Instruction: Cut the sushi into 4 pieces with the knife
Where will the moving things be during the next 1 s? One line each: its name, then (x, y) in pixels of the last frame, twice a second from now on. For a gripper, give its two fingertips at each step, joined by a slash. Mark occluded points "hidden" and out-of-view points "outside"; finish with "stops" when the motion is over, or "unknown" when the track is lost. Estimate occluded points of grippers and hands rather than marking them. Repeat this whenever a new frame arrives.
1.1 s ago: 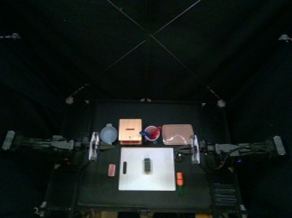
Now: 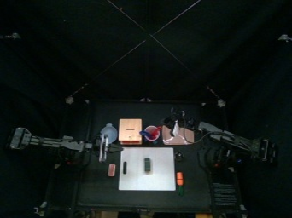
right gripper: (163, 132)/(163, 130) (155, 132)/(158, 126) (153, 133)/(155, 127)

